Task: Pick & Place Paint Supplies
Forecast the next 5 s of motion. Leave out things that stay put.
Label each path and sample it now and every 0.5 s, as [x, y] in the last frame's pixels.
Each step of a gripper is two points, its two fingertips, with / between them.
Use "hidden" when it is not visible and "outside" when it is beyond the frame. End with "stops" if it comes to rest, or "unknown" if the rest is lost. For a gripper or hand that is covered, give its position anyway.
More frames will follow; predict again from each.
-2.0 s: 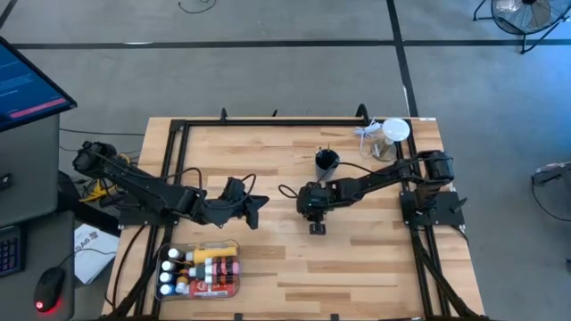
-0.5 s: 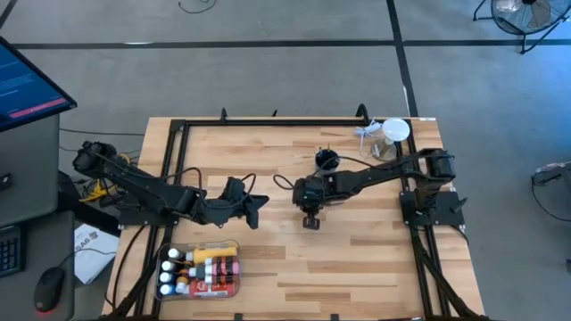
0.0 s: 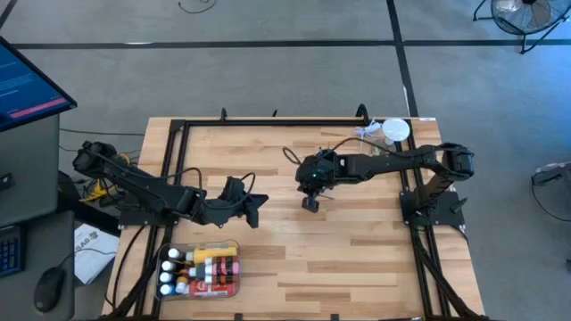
thin paintbrush: [318, 193] [317, 185] [317, 176] [317, 164] [318, 148] [323, 143] [326, 149] [326, 155] stops
robot's right gripper: [298, 191]/[298, 191] [298, 181]/[298, 181] [298, 177]/[298, 177] [300, 166]/[300, 166] [312, 140]/[312, 140] [322, 130]/[322, 130] [322, 137]/[322, 137] [321, 142]/[321, 142] [322, 148]/[322, 148] [326, 151]/[326, 151] [327, 154]/[327, 154]

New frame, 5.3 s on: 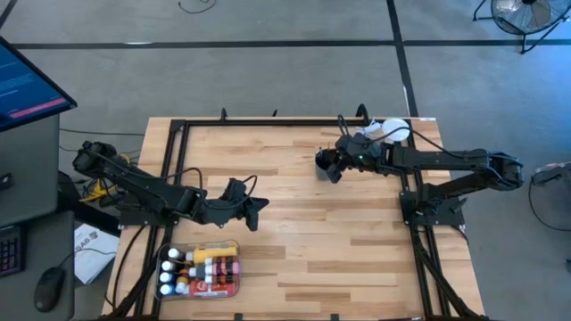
robot's left gripper: [268, 202]/[268, 202] [268, 202]/[268, 202] [270, 196]/[270, 196] [273, 196]/[273, 196] [274, 185]/[274, 185] stops
robot's right gripper: [326, 155]/[328, 152] [316, 147]/[325, 137] [313, 126]/[322, 117] [311, 149]/[315, 137] [323, 168]/[327, 154] [327, 170]/[332, 155] [334, 183]/[337, 170] [355, 179]/[357, 167] [372, 173]/[372, 161] [369, 169]/[371, 157] [366, 171]/[368, 160]

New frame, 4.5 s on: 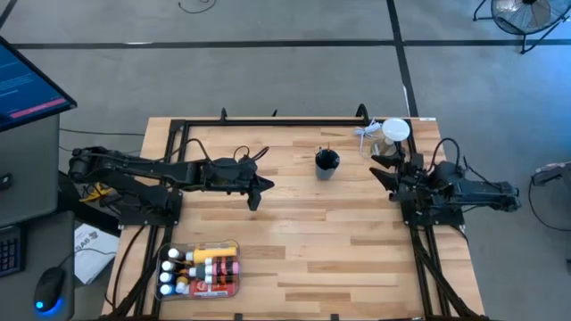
robot's left gripper: [274, 184]/[274, 184] [274, 185]/[274, 185] [270, 188]/[270, 188] [272, 187]/[272, 187] [268, 178]/[268, 178] [240, 168]/[240, 168] [222, 178]/[222, 178] stops
robot's right gripper: [369, 169]/[371, 157] [366, 171]/[368, 160] [360, 179]/[361, 167] [359, 172]/[361, 164] stops

